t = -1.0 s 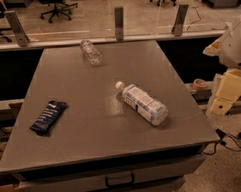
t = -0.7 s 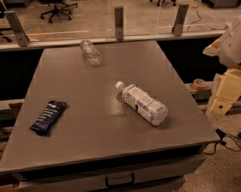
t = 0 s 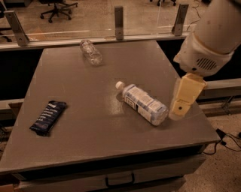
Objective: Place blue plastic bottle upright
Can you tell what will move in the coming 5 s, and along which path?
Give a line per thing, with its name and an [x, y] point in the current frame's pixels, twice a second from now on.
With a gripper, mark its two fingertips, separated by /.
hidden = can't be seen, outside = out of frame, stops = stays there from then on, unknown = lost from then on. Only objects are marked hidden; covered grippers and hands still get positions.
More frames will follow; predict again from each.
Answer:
blue-tinted labeled plastic bottle with white cap: [143, 104] [143, 104] [143, 104] [143, 103] [145, 99] [146, 78] [145, 60] [144, 53] [148, 31] [153, 21] [154, 16]
robot gripper with yellow fingers: [175, 118]/[173, 110] [140, 119]/[144, 106] [120, 114]/[130, 98] [122, 109]/[134, 95] [125, 101]/[136, 90] [127, 80]/[137, 69] [126, 61]/[135, 51] [125, 56]/[134, 44] [130, 33]/[137, 21] [136, 22]/[142, 11] [137, 16]/[143, 5]

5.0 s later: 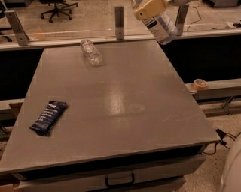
blue-tinted labeled plastic bottle with white cap: [154, 16] [152, 21] [150, 35] [152, 39] [152, 42] [151, 45] [152, 48] [152, 53] [152, 57] stops
robot gripper with yellow fingers: [137, 16]/[143, 5] [137, 19]/[143, 8] [138, 31]/[144, 16] [142, 36]/[151, 22] [143, 40]/[153, 26] [143, 43]/[153, 29] [143, 47]/[153, 32] [145, 52]/[153, 37] [144, 58]/[153, 41] [150, 66]/[160, 36] [160, 63]/[174, 27]

